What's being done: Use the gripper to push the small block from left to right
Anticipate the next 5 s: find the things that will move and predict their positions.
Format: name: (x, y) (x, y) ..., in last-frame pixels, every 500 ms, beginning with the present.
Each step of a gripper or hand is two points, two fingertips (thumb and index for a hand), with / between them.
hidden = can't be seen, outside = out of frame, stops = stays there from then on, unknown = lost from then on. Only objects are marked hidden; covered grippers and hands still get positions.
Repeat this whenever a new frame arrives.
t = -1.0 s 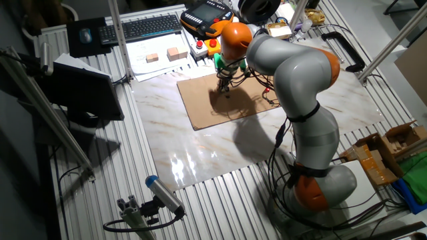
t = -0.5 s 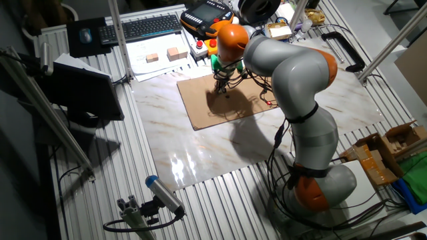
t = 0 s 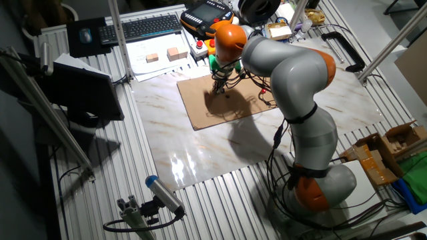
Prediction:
small wooden block: (210, 93) (208, 93) (207, 94) (205, 94) (203, 95) (201, 95) (199, 96) (198, 96) stops
small wooden block: (218, 91) (216, 91) (215, 92) (213, 92) (211, 93) (209, 93) (207, 94) (206, 94) stops
gripper: (216, 89)/(216, 92) (214, 89)/(215, 92) (212, 90)/(213, 93) (211, 90)/(211, 94) (208, 91)/(209, 94) (206, 91)/(207, 94) (205, 91)/(206, 94) (203, 91)/(204, 95) stops

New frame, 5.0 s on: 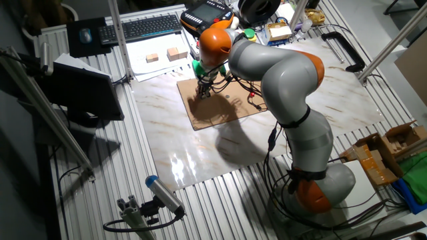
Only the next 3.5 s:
human hand: outside outside outside outside outside (159, 11)/(157, 17) (165, 12)/(162, 19) (169, 13)/(166, 21)
gripper: (200, 93)/(201, 96) (202, 92)/(204, 95) (203, 88)/(206, 96) (209, 81)/(213, 90) (217, 79)/(220, 83) (224, 82)/(224, 82) (229, 82)/(229, 82) (229, 82)/(229, 82)

